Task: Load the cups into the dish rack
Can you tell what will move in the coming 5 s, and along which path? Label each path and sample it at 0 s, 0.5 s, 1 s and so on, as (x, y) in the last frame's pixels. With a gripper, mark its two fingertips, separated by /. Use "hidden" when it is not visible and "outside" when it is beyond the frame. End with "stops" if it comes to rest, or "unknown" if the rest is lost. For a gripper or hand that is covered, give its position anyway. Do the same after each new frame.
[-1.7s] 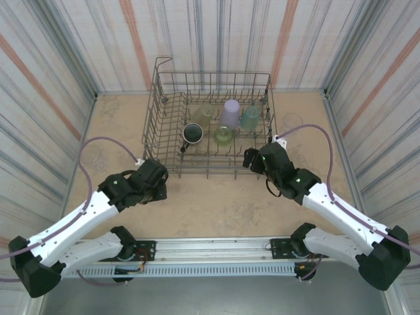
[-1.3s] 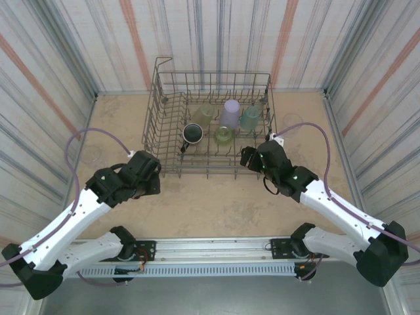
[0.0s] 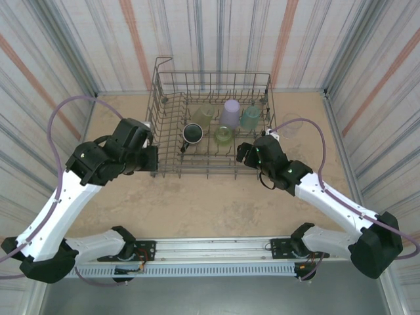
clear plastic cup: hidden hidden (165, 122) (169, 110) (173, 106) (178, 103) (182, 101) (183, 103) (182, 104) (182, 105) (182, 108)
robot's left gripper: (153, 157)/(154, 157) (162, 142)/(163, 142) (165, 117)/(166, 117) (171, 104)/(171, 104) (173, 98)/(174, 97) (177, 95)/(177, 94) (177, 95)/(177, 94) (178, 97)/(178, 97) (180, 101)/(179, 96) (179, 111)/(179, 95) (163, 114)/(165, 97)
robot's right gripper: (239, 148)/(261, 155) (238, 140)/(259, 148) (224, 124)/(242, 131) (211, 112)/(223, 119) (200, 105)/(208, 112) (194, 104)/(200, 111) (192, 97)/(197, 105) (190, 96)/(193, 103) (189, 96)/(191, 102) (189, 96)/(191, 103) (189, 100)/(195, 105)

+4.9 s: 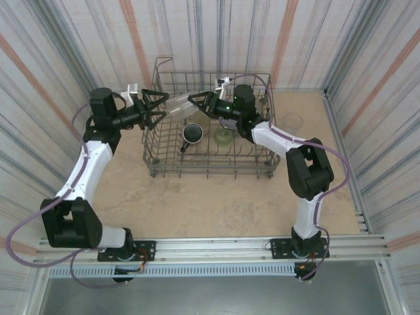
clear plastic cup: (182, 107) (180, 112) (177, 118) (173, 132) (166, 146) (161, 152) (161, 155) stops
robot's left gripper: (166, 113)/(168, 96) (146, 118)/(152, 103) (139, 126)/(147, 110) (135, 128)/(144, 112) (134, 128)/(141, 112) stops
robot's right gripper: (189, 98)/(194, 103) (184, 104)/(193, 105) (175, 116)/(186, 111) (168, 133)/(178, 126) (164, 148)/(174, 138) (159, 154)/(168, 142) (158, 159)/(166, 146) (157, 157)/(166, 144) (155, 157)/(166, 141) (154, 157)/(169, 139) (164, 157)/(179, 138)

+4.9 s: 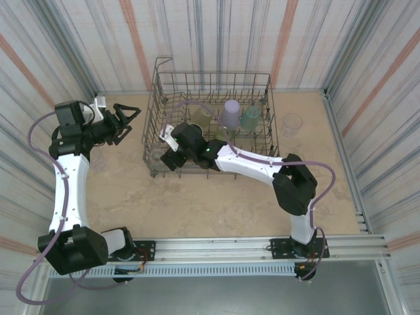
clear plastic cup: (291, 125) (291, 125) (291, 125) (291, 125) (291, 125) (291, 125) (291, 125) (291, 125) (292, 123) (290, 111) (271, 102)
robot's left gripper: (131, 127)/(139, 111) (130, 127)/(137, 111) (129, 128)/(137, 112) (128, 130)/(137, 115) (128, 132)/(137, 117) (127, 134)/(137, 119) (125, 135)/(136, 120) (125, 135)/(136, 120) (125, 135)/(136, 120) (127, 135)/(137, 120) (135, 135)/(146, 121)
robot's right gripper: (162, 158)/(178, 140) (171, 153)/(189, 135) (197, 134)/(221, 122) (238, 114)/(263, 112) (271, 105)/(295, 113) (281, 109)/(302, 118) (283, 110)/(294, 115) (283, 116)/(288, 118) (288, 116)/(288, 116) (290, 104)/(290, 104) (272, 94)/(272, 94)

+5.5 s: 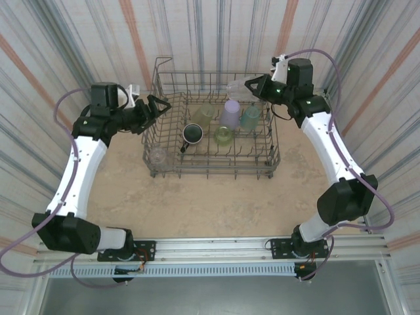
clear plastic cup: (243, 91) (224, 84) (211, 86) (198, 88) (193, 91) (193, 94) (196, 101) (182, 103) (174, 109) hidden hidden
robot's left gripper: (156, 120)/(169, 107) (166, 110)/(178, 95) (177, 102)/(188, 86) (183, 99)/(193, 83) (184, 102)/(193, 85) (182, 97)/(188, 85) (180, 100)/(188, 90) (164, 94)/(178, 88) (161, 103)/(178, 103) (160, 111)/(176, 115) (159, 120)/(175, 124)
robot's right gripper: (246, 83)/(246, 83) (232, 80)/(232, 80) (220, 82)/(220, 82) (209, 84)/(209, 84) (206, 85)/(206, 85) (203, 91)/(203, 91) (202, 92)/(203, 97) (223, 104)/(226, 109) (235, 115)/(243, 120) (240, 122)/(249, 128) (242, 124)/(251, 129)

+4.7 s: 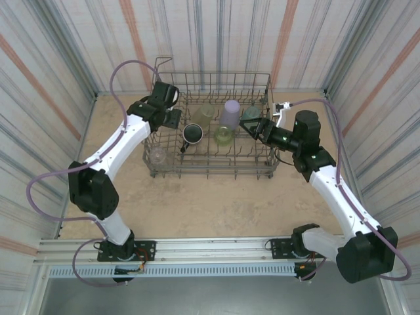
clear plastic cup: (158, 157) (158, 157) (158, 157) (158, 157) (157, 157) (156, 157) (152, 159) (147, 160) stops
wire dish rack: (211, 125) (211, 125) (211, 125) (211, 125) (210, 125) (209, 126) (204, 127) (200, 128) stops
black mug: (192, 135) (192, 135) (192, 135) (192, 135) (191, 135) (190, 136) (186, 137) (181, 138) stops
yellowish translucent tumbler: (203, 116) (203, 116) (203, 116) (203, 116) (202, 116) (201, 117) (197, 118) (193, 120) stops
lavender cup: (230, 114) (230, 114) (230, 114) (230, 114) (229, 115) (228, 115) (224, 116) (220, 118) stops
teal cup: (250, 118) (250, 118) (250, 118) (250, 118) (249, 119) (248, 119) (244, 120) (240, 121) stops
green glass cup: (224, 136) (224, 136) (224, 136) (224, 136) (223, 136) (222, 137) (218, 138) (213, 139) stops
robot's left gripper: (158, 113)/(175, 118) (159, 123)/(175, 127) (158, 126)/(174, 129) (157, 128)/(174, 129) (155, 132)/(177, 133) (153, 136)/(176, 137) (148, 138)/(170, 131) (148, 141)/(169, 131) (155, 133)/(172, 118) (154, 122)/(169, 106) (137, 106)/(156, 90)
robot's right gripper: (241, 123)/(250, 128) (242, 123)/(251, 129) (242, 124)/(252, 130) (243, 124)/(253, 130) (244, 124)/(254, 130) (245, 124)/(255, 130) (247, 125)/(257, 130) (247, 125)/(257, 131) (248, 126)/(258, 132) (248, 127)/(259, 133) (249, 132)/(261, 138)

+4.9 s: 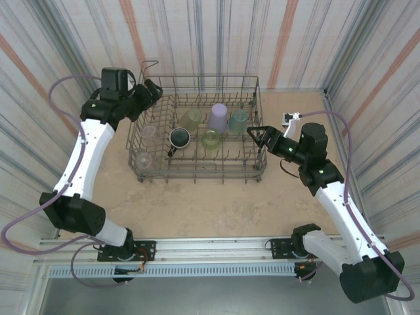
clear plastic cup: (93, 157) (93, 157) (93, 157) (93, 157) (93, 157) (93, 157) (94, 150) (98, 132) (108, 116) (130, 100) (161, 93)
robot's left gripper: (143, 107)/(160, 91) (103, 113)/(128, 99) (81, 140)/(105, 124) (86, 151)/(106, 136) (97, 153)/(109, 144) (96, 151)/(104, 145) (99, 148)/(100, 148) (96, 130)/(96, 129) (106, 108)/(106, 107) (124, 94)/(125, 93) (162, 90)/(162, 90)
robot's right gripper: (248, 130)/(260, 136) (252, 136)/(266, 143) (256, 139)/(271, 146) (257, 140)/(272, 146) (256, 141)/(271, 148) (259, 139)/(274, 146) (261, 138)/(275, 145) (258, 138)/(272, 144) (240, 119)/(252, 126) (209, 100)/(219, 107) (193, 94)/(199, 100)

